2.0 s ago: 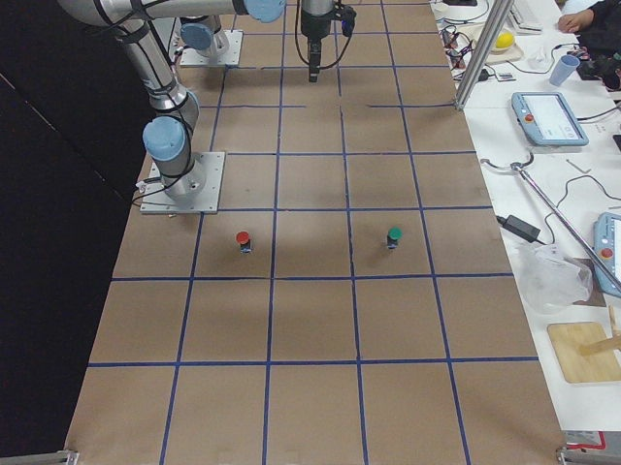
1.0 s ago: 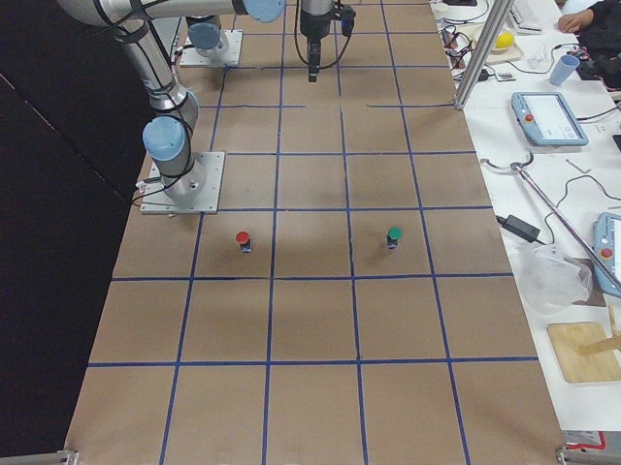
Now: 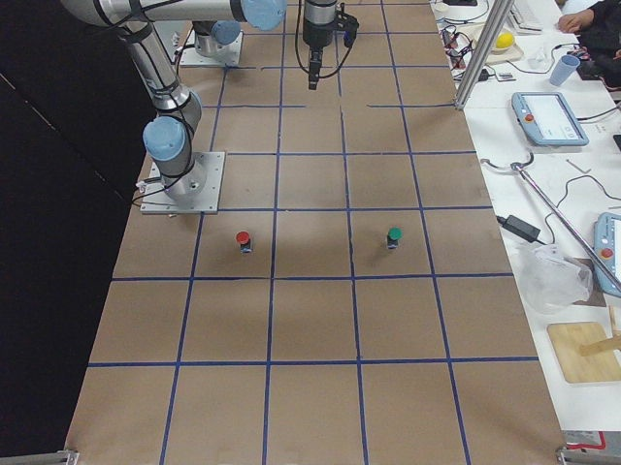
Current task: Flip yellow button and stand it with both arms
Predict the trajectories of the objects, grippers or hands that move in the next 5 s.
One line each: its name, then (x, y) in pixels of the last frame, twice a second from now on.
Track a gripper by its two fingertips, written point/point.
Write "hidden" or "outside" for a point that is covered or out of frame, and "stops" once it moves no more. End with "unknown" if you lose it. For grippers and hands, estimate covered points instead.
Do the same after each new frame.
robot gripper: (312, 89)/(312, 84) (305, 84)/(302, 78) (300, 78)/(294, 72) (300, 78)/(294, 73) (300, 78)/(294, 73) (300, 78)/(294, 73) (301, 77)/(295, 71) (304, 53)/(300, 46) (308, 30)/(305, 23) outside outside

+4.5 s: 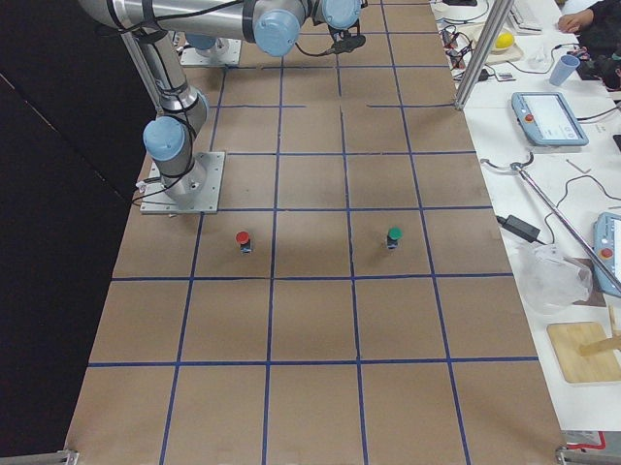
robot gripper: outside outside outside outside outside outside outside outside outside (312, 29)/(308, 26) (312, 65)/(306, 61)

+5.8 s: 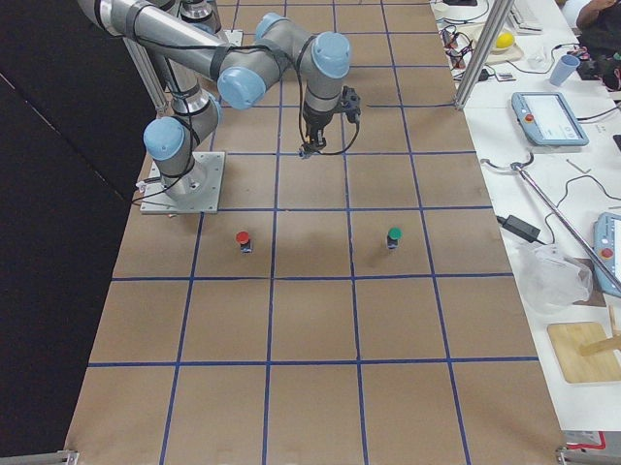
yellow push button: (307, 150) (314, 181) (321, 211) (325, 230) (325, 234) (323, 236) stops
robot gripper: (310, 153)/(304, 149) (317, 184)/(311, 181) (324, 215)/(317, 212) (328, 234)/(321, 232) (329, 239)/(322, 237) (327, 241)/(320, 239) (325, 238)/(316, 235) (327, 228)/(313, 223) (322, 189)/(310, 184) (315, 133)/(307, 128) (308, 82)/(304, 77)

